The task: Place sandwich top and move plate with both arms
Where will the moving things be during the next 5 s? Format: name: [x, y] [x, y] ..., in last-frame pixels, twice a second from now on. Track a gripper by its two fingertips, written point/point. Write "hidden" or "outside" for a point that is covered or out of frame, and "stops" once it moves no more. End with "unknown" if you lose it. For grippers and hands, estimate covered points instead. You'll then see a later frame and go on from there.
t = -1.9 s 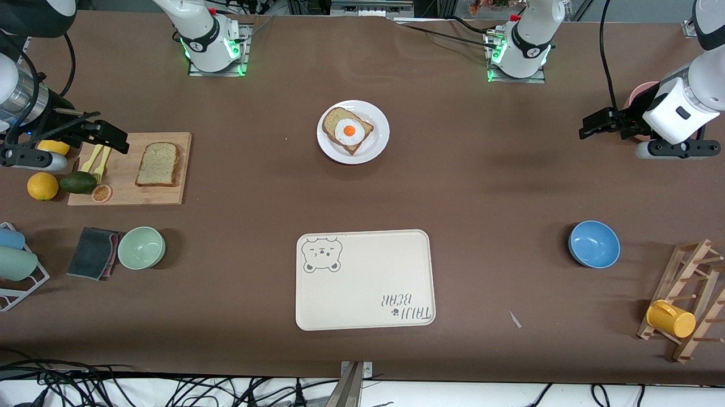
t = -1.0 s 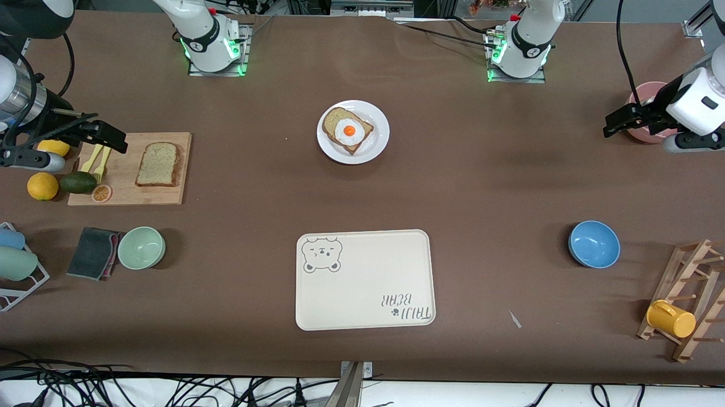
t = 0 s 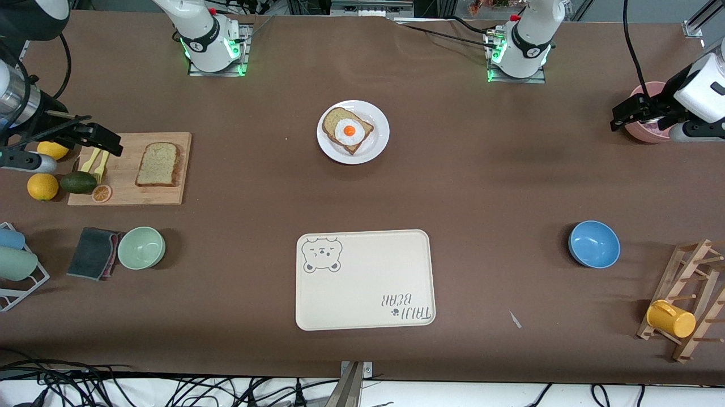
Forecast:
robot's left gripper: [613, 127]/[657, 126] [615, 127]/[659, 127] [615, 130]/[659, 130] [613, 133]/[657, 132] [612, 134]/[656, 133] [622, 133]/[669, 132] [630, 140]/[676, 140] [637, 140]/[682, 139] [628, 142]/[673, 142] [614, 140]/[658, 141] [614, 138]/[659, 139]
robot's right gripper: [76, 145]/[119, 152] [69, 146]/[111, 154] [79, 151]/[120, 158] [74, 144]/[116, 152] [73, 141]/[114, 149] [65, 137]/[107, 145] [60, 137]/[102, 146] [66, 137]/[108, 145] [85, 153]/[125, 160] [122, 169]/[158, 175] [139, 168]/[172, 174]

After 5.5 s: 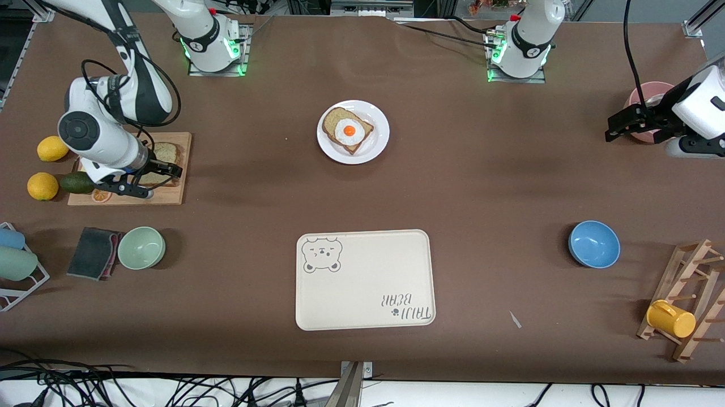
robot's left gripper: [608, 137]/[653, 139] [609, 137]/[653, 139] [609, 137]/[653, 139] [608, 138]/[653, 139] [608, 139]/[652, 140] [609, 140]/[653, 141] [613, 142]/[652, 146] [617, 146]/[646, 153] [593, 154]/[615, 163] [565, 157]/[581, 165] [535, 162]/[547, 169]
robot's right gripper: [145, 168]/[175, 175] [159, 170]/[182, 175] [164, 171]/[179, 175] [168, 171]/[181, 175] [172, 172]/[174, 172] [172, 174]/[174, 174] [209, 167]/[212, 168] [282, 142]/[284, 143] [333, 121]/[336, 122] [353, 128]/[355, 129] [355, 128]/[357, 129]

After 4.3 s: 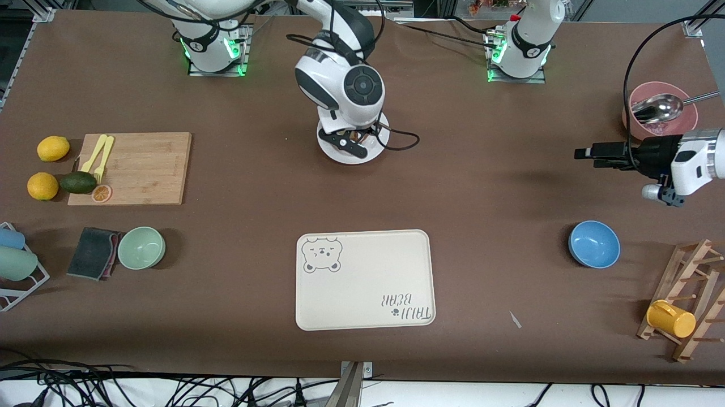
robot's left gripper: [575, 154]/[593, 163] [547, 162]/[560, 168] [516, 164]/[527, 171] [483, 160]/[495, 168] [447, 146]/[461, 154] [413, 135]/[429, 142] [391, 123]/[408, 129] [380, 125]/[397, 132] [381, 138]/[398, 145] [378, 135]/[394, 143] [373, 131]/[386, 137]
robot's right gripper: [354, 127]/[356, 128] [356, 126]/[358, 127] [354, 130]/[361, 134] [322, 143]/[347, 161] [277, 176]/[305, 195] [234, 186]/[266, 203] [161, 184]/[199, 195] [118, 180]/[158, 183] [84, 164]/[125, 168] [72, 151]/[114, 155] [47, 141]/[90, 148]

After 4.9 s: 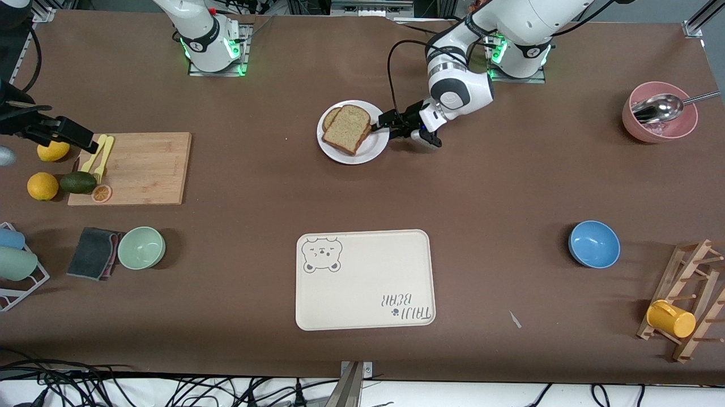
plain bread slice: [348, 129] [348, 129] [348, 129] [346, 130] [344, 136] [342, 150] [344, 181] [356, 227] [364, 269] [359, 281] [365, 291]
white round plate: [352, 132] [352, 132] [352, 132] [351, 133] [349, 137] [348, 150] [350, 182] [360, 227] [366, 267] [360, 276] [365, 285]
bread slice with fried egg: [348, 130] [348, 130] [348, 130] [346, 130] [343, 133] [341, 146] [342, 179] [351, 225] [355, 267] [350, 277] [356, 286]
robot's left gripper: [372, 130]/[387, 137] [376, 135]/[387, 140] [376, 136]/[383, 139] [377, 137]/[380, 138] [375, 137]/[376, 138] [374, 150]/[375, 150] [379, 179]/[379, 179] [389, 221]/[390, 221] [396, 257]/[397, 257] [385, 264]/[386, 264] [391, 271]/[393, 270]
robot's right gripper: [51, 143]/[94, 149] [48, 139]/[91, 147] [42, 139]/[86, 146] [39, 137]/[83, 145] [52, 134]/[96, 142] [71, 132]/[112, 138] [73, 131]/[114, 138] [86, 139]/[127, 145] stops

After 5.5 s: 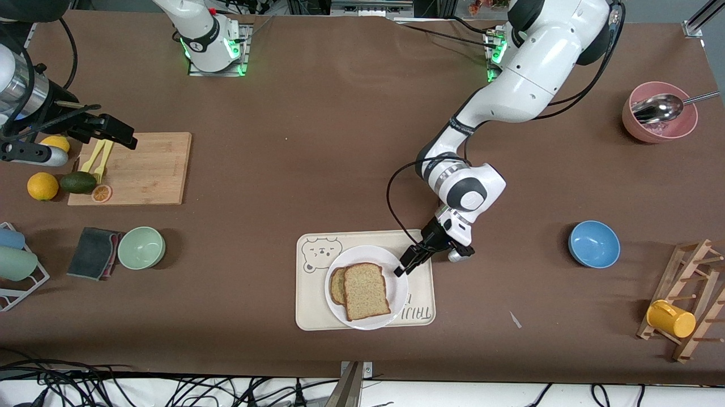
robot's left gripper: [395, 275]/[403, 273] [400, 277]/[408, 274] [399, 271]/[411, 266] [398, 271]/[410, 266] [401, 271]/[412, 265] [410, 277]/[418, 267] [414, 270]/[425, 260] [445, 255]/[464, 244] [485, 243]/[512, 234] [528, 230]/[562, 223] [591, 212]/[631, 204]
robot's right gripper: [91, 139]/[133, 145] [83, 139]/[126, 147] [76, 144]/[120, 153] [77, 144]/[120, 152] [75, 144]/[118, 151] [70, 143]/[113, 152] stops

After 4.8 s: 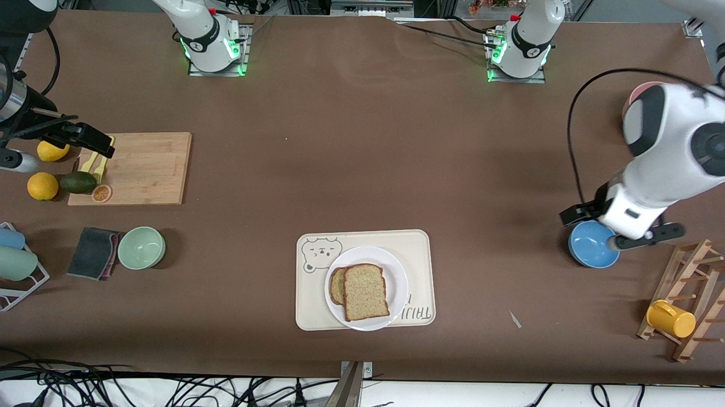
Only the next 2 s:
robot's left gripper: [567, 221]/[605, 212] [619, 200]/[661, 191] [628, 194]/[670, 184] [645, 175]/[689, 166] [644, 162]/[691, 155]

